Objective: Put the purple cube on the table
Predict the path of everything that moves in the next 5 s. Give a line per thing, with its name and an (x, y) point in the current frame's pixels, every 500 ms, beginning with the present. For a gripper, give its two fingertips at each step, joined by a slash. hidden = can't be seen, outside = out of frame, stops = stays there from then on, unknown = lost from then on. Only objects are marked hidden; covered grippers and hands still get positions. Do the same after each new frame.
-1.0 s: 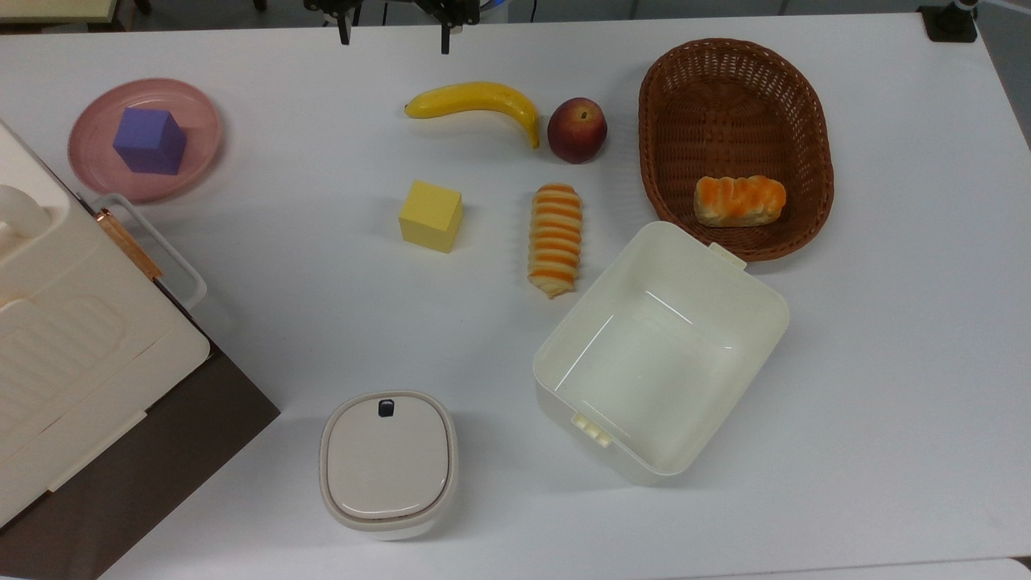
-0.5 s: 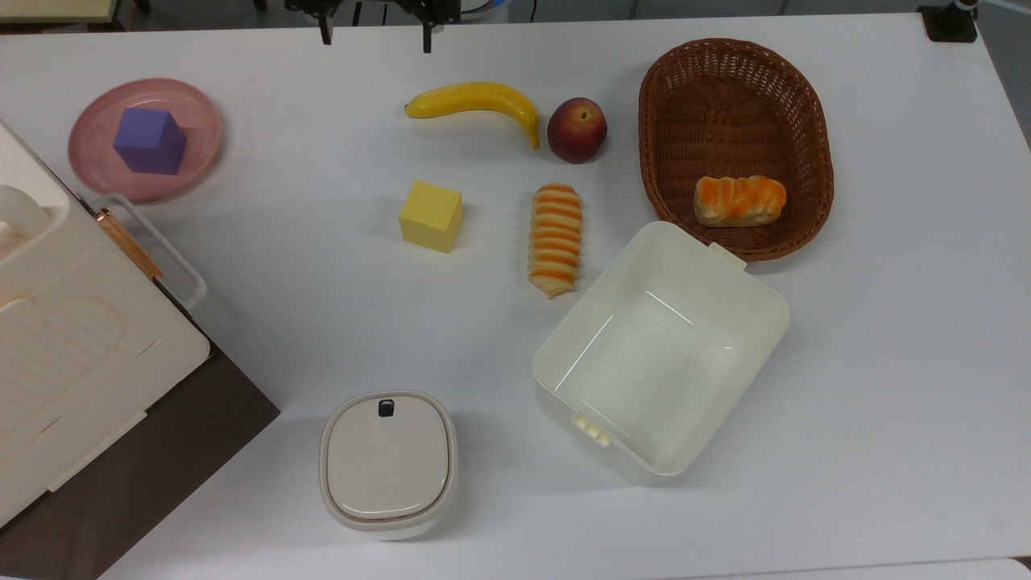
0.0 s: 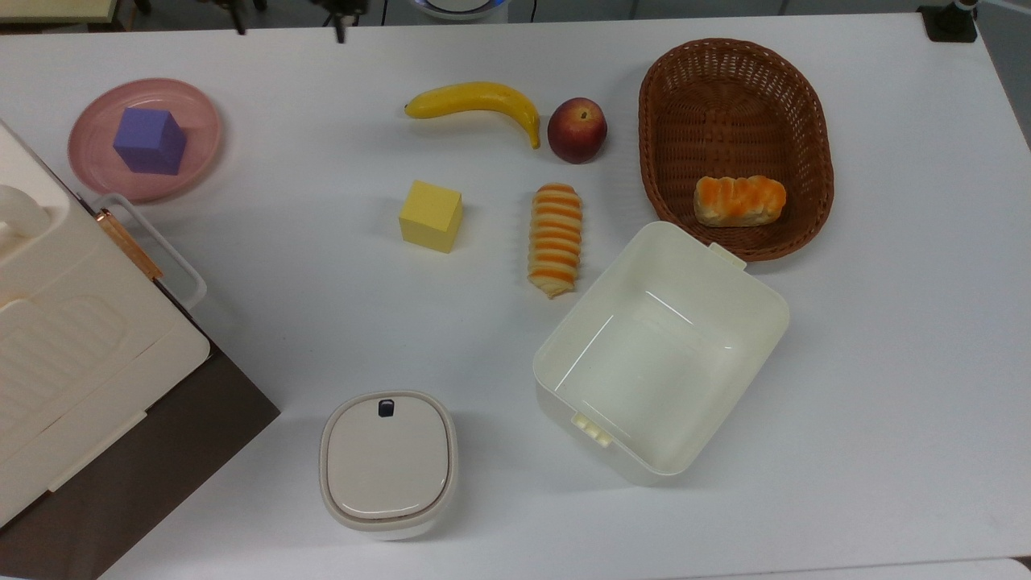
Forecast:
purple cube: (150, 140) (150, 140) (150, 140) (150, 140) (150, 140) (150, 140) (156, 145) (211, 163) (301, 200) stops
black robot gripper: (242, 34)/(341, 42) (145, 31)/(240, 39) (121, 77)/(203, 88) (117, 116)/(191, 127) (102, 117)/(174, 128) (116, 132)/(183, 143) (122, 133)/(181, 145) (177, 150)/(238, 163) (274, 187)/(343, 199) (327, 188)/(410, 197) (369, 137)/(459, 148)

